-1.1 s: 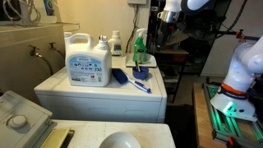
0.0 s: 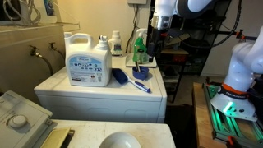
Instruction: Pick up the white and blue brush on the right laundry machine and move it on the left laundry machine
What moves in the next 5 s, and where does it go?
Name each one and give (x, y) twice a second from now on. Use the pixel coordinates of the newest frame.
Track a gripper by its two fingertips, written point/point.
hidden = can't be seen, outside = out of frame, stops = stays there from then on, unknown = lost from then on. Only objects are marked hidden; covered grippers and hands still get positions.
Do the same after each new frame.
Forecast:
white and blue brush: (129, 80) (129, 80) (129, 80) (129, 80) (129, 80) (129, 80) (129, 80) (143, 76) (152, 70) (149, 78) (139, 84)
gripper: (157, 58)/(151, 62) (151, 65)/(141, 69) (145, 67)/(136, 71) (139, 73)/(130, 78) (135, 80)/(129, 84) (132, 81)/(128, 82) (132, 80)/(130, 81) (145, 78)/(143, 79) (159, 70)/(159, 71) (164, 78)/(165, 79) (153, 83)/(154, 85)

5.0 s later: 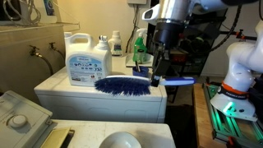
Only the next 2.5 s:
white and blue brush: (139, 84) (134, 93) (129, 102) (124, 112) (122, 129) (121, 139)
gripper: (153, 83)/(154, 85) (138, 95)/(138, 98) (137, 100)/(137, 103) (135, 109)/(135, 113) (134, 125)/(134, 128) (134, 135)/(134, 140)

